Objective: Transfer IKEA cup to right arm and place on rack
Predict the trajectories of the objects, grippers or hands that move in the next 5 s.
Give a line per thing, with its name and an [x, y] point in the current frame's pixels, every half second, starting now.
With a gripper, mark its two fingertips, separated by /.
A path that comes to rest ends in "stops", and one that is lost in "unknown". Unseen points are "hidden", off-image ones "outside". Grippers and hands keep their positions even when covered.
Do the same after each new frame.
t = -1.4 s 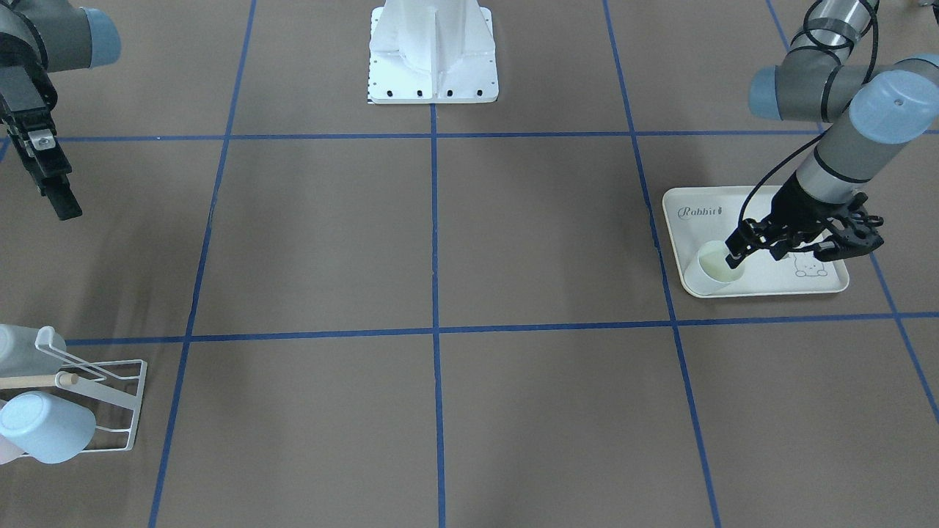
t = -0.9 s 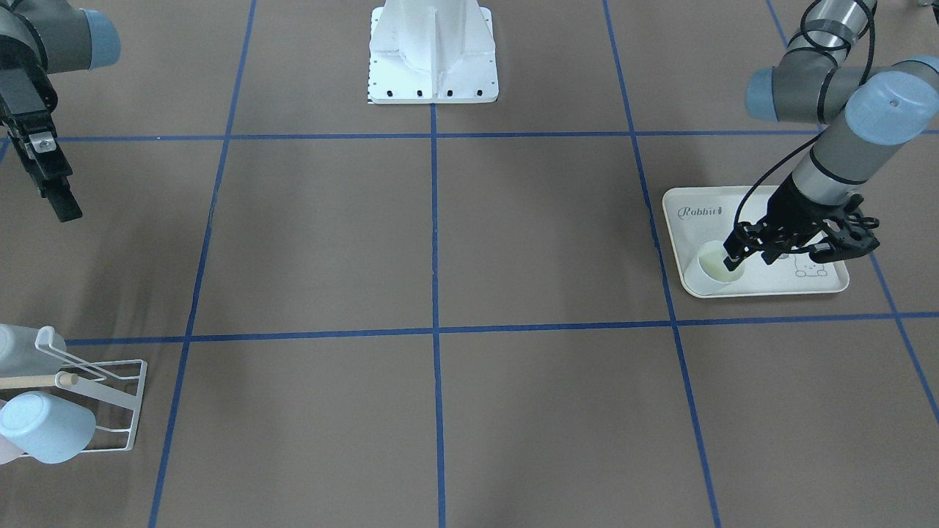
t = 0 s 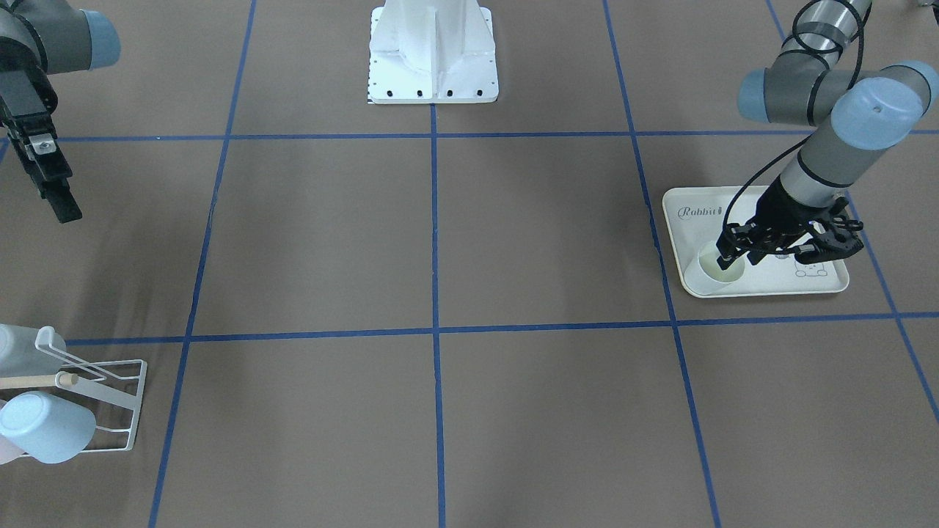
white cup: [714, 270] [725, 263] [735, 257] [731, 254] [721, 252] [673, 256] [605, 211] [537, 167] [485, 134] [490, 144] [494, 153]
robot's left gripper: [750, 261]/[721, 265] [737, 262]/[723, 263] [738, 257]/[737, 258] [777, 230]/[775, 231] [744, 241]/[743, 241] [692, 249]/[691, 249] [598, 214]/[597, 214] [521, 158]/[521, 157] [488, 142]/[489, 141] [490, 145]/[491, 145] [498, 162]/[499, 162]
robot's right gripper: [62, 181]/[72, 221] [62, 182]/[72, 221] [62, 182]/[72, 221] [72, 187]/[80, 224] [105, 171]/[113, 211] [137, 149]/[154, 190] [161, 123]/[188, 166] [220, 94]/[245, 140] [311, 88]/[326, 133] [433, 108]/[431, 149] [456, 107]/[449, 150]

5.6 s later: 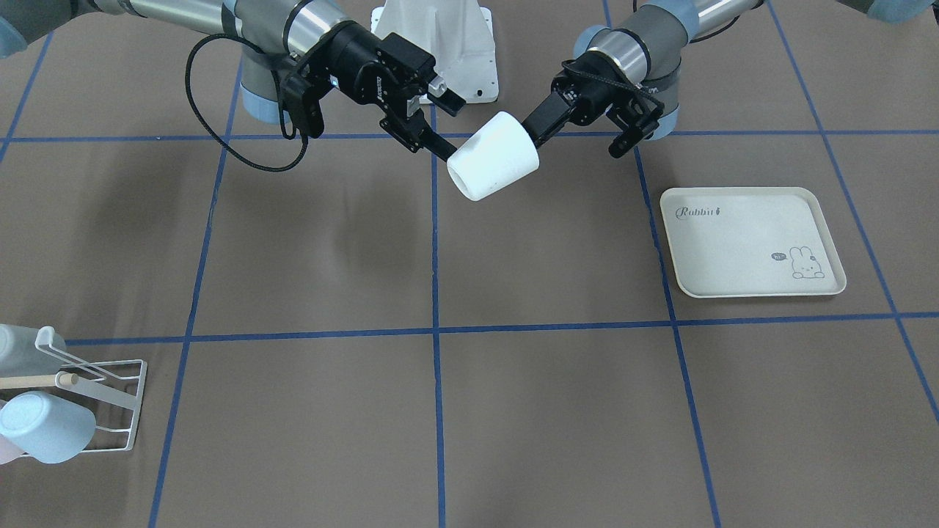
white cup: [493, 157] [486, 157] [480, 157] [474, 156] [468, 156] [463, 154] [457, 152] [451, 150] [447, 152] [443, 154] [411, 184]
robot's left gripper: [495, 162]/[496, 162] [489, 160]/[489, 160] [482, 164]/[482, 163] [474, 163]/[475, 162] [472, 163]/[472, 162] [468, 160]/[468, 160] [461, 157]/[461, 156] [457, 154]/[457, 154] [456, 155]/[459, 148] [469, 161]/[479, 137] [485, 168]/[496, 143]
robot's right gripper: [463, 114]/[455, 157] [462, 130]/[452, 171] [461, 136]/[451, 175] [461, 140]/[450, 179] [460, 142]/[450, 180] [460, 144]/[450, 181] [459, 146]/[448, 184] [460, 146]/[450, 184] [465, 161]/[455, 189] [463, 162]/[454, 189] [419, 190]/[414, 221]

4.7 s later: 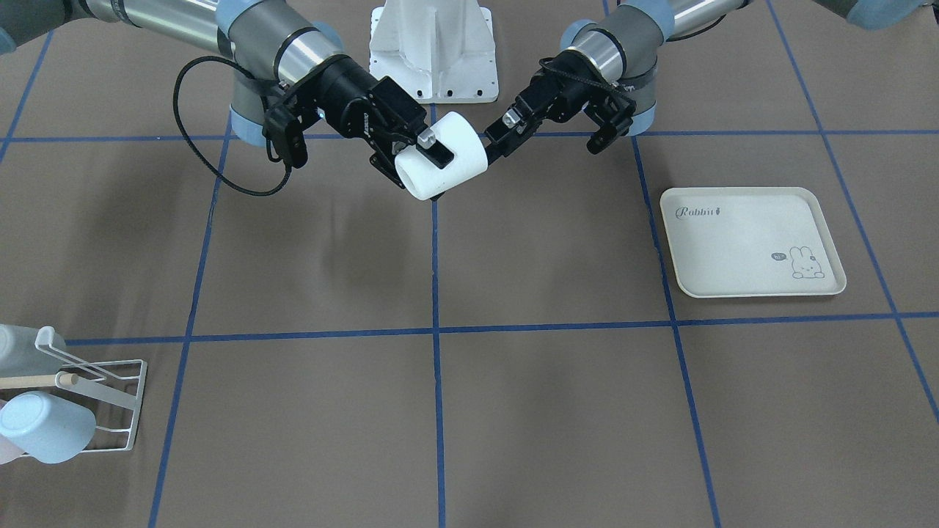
white cup: [442, 155] [379, 214] [309, 286] [237, 328] [165, 357] [105, 345] [57, 334] [44, 326] [30, 318] [22, 315] [22, 321]
robot's left gripper: [478, 163]/[488, 138] [494, 176]/[502, 149] [522, 199]/[515, 165] [573, 235]/[547, 206] [644, 232]/[601, 210] [738, 236]/[685, 227] [808, 231]/[750, 228] [842, 222]/[787, 217] [890, 221]/[836, 211] [907, 219]/[853, 209] [909, 219]/[855, 209]
robot's right gripper: [450, 167]/[443, 196] [387, 228]/[378, 257] [324, 303]/[298, 325] [252, 356]/[209, 366] [177, 380]/[120, 376] [107, 376]/[44, 365] [65, 357]/[1, 344] [30, 338]/outside [21, 330]/outside [24, 341]/outside [28, 348]/outside

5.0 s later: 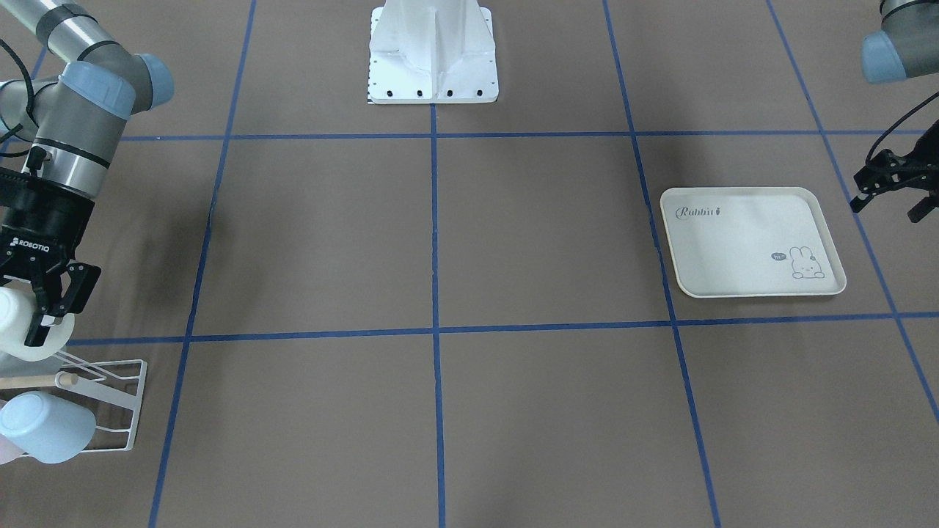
white cup: [22, 321] [30, 324] [31, 327] [33, 330] [45, 334] [59, 339] [68, 343] [73, 346] stops
robot's left gripper: [909, 219]/[855, 209] [910, 219]/[856, 210] [910, 220]/[856, 211] [910, 221]/[856, 211] [910, 221]/[856, 211] [909, 221]/[856, 211] [909, 221]/[856, 211] [910, 221]/[856, 212] [924, 220]/[869, 210] outside/[896, 202] outside
robot's right gripper: [29, 348]/outside [42, 349]/outside [44, 352]/outside [44, 355]/outside [46, 357]/outside [50, 358]/outside [71, 360]/outside [80, 355]/[4, 340] [38, 338]/outside outside outside

